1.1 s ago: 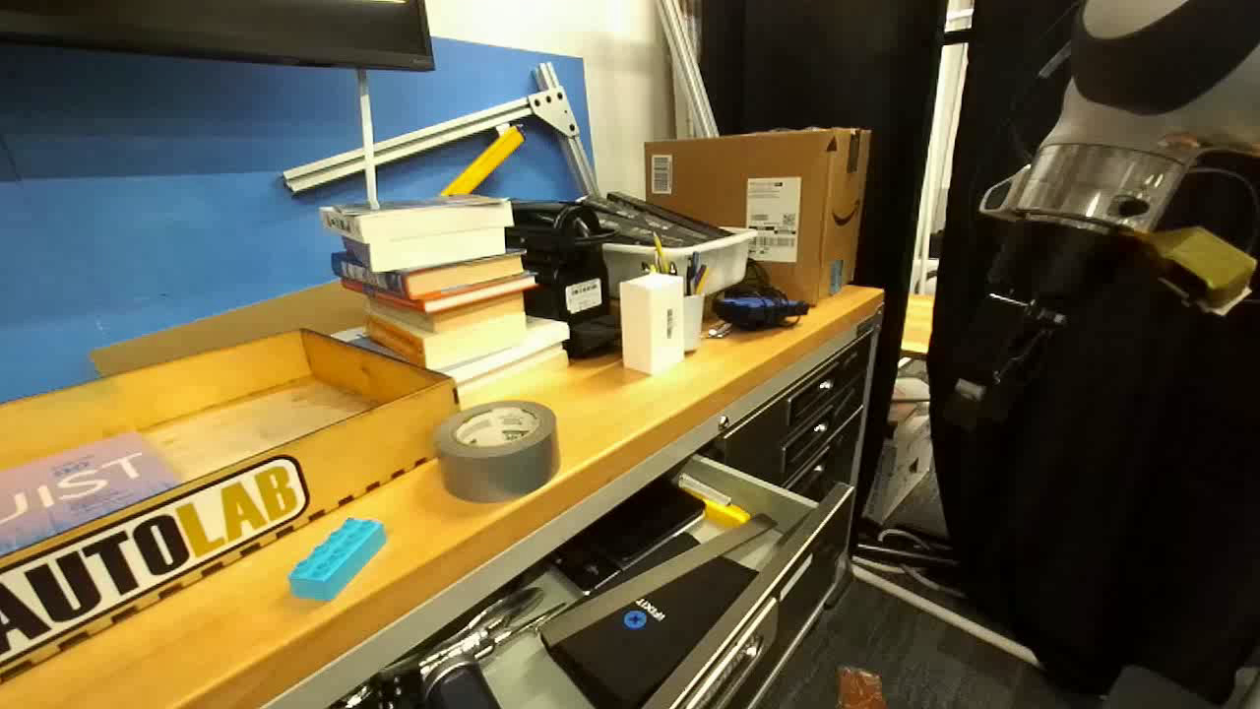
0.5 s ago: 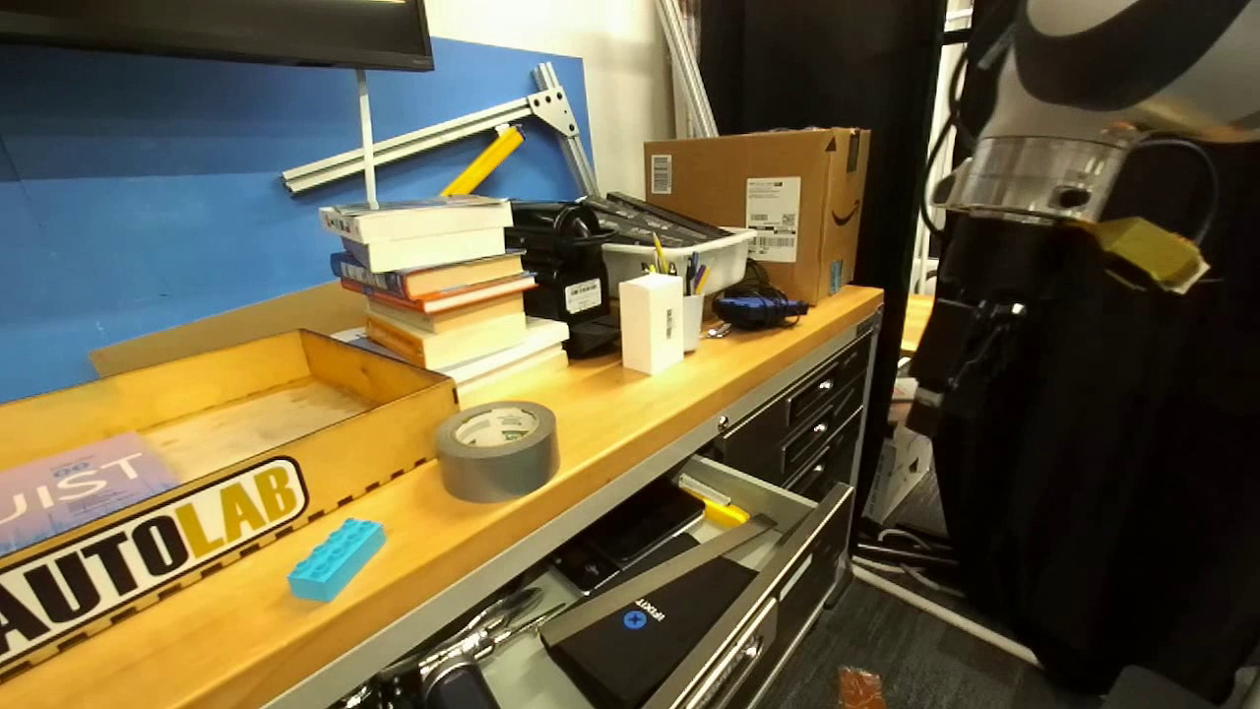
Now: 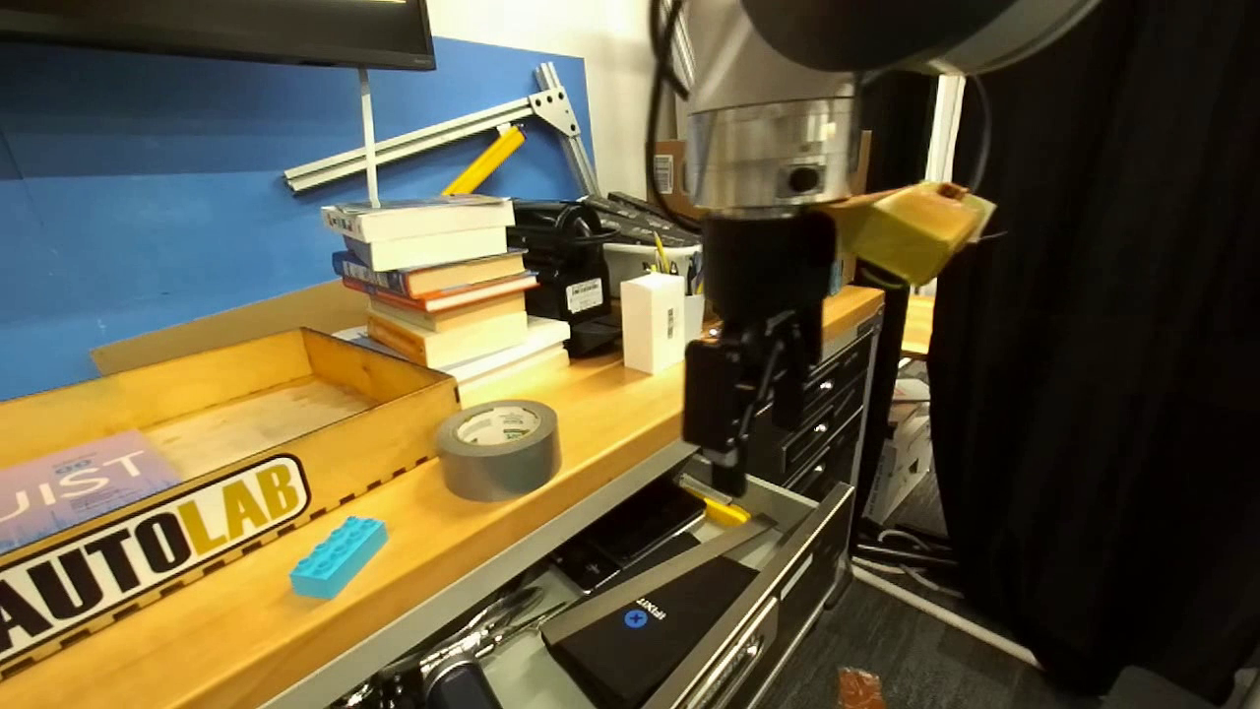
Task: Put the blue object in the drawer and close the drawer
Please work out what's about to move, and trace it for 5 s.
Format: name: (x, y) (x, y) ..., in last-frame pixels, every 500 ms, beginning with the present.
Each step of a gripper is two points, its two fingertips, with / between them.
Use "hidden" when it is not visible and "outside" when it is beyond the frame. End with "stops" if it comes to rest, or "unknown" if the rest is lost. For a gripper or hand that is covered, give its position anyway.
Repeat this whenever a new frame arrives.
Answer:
blue toy brick: (337, 559) (337, 559) (337, 559) (337, 550) (338, 534) (356, 548) (446, 558) (554, 566) (636, 589) (659, 613) (659, 613)
gripper: (782, 428)/(731, 488) (594, 454)/(534, 533) (477, 473)/(408, 554) (396, 514)/(312, 599) (369, 514)/(285, 590) (386, 503)/(302, 575) (403, 526)/(358, 564) (529, 550)/(503, 582) (659, 562)/(636, 587) (744, 551)/(691, 606) (845, 574)/(794, 636)

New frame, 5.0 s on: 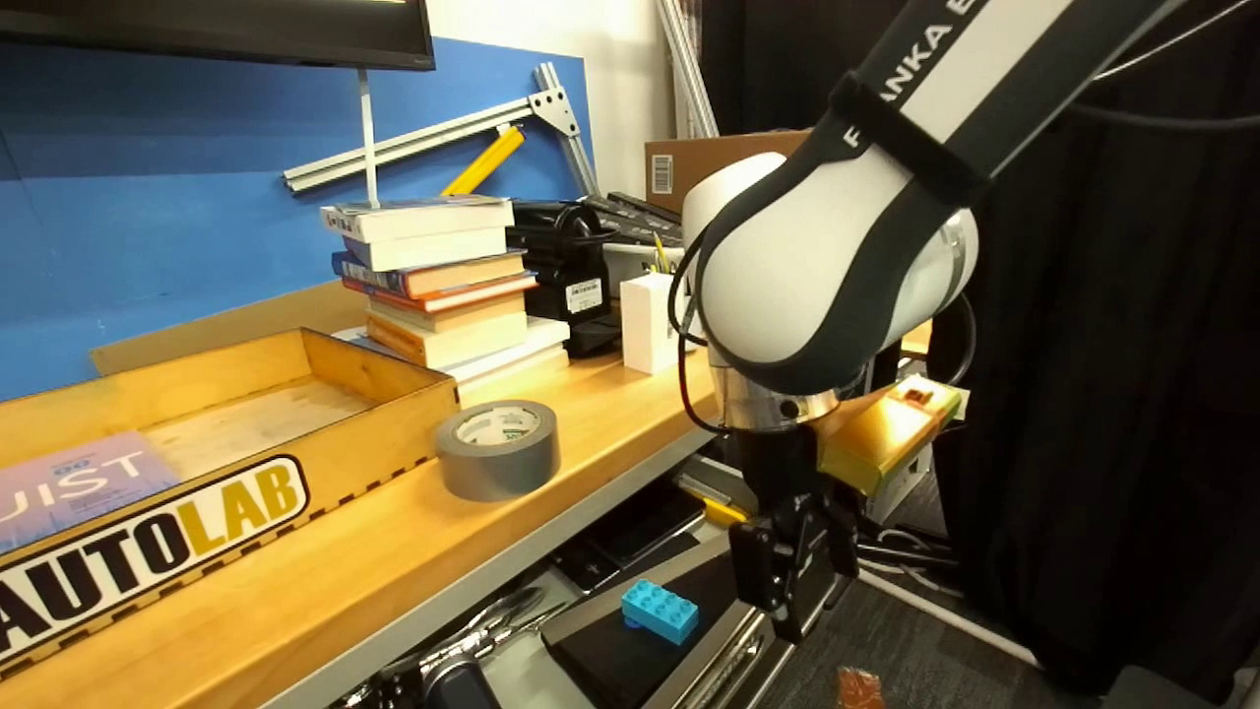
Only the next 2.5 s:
blue toy brick: (659, 613) (633, 593) (606, 573) (563, 544) hidden hidden
grey metal tool drawer: (634, 603) (608, 602) (583, 601) (543, 607) (532, 607) (532, 607)
gripper: (845, 574)/(794, 636) (833, 620)/(781, 684) (780, 571)/(722, 631) (712, 514)/(654, 570) (703, 503)/(639, 548) (708, 457)/(636, 501)

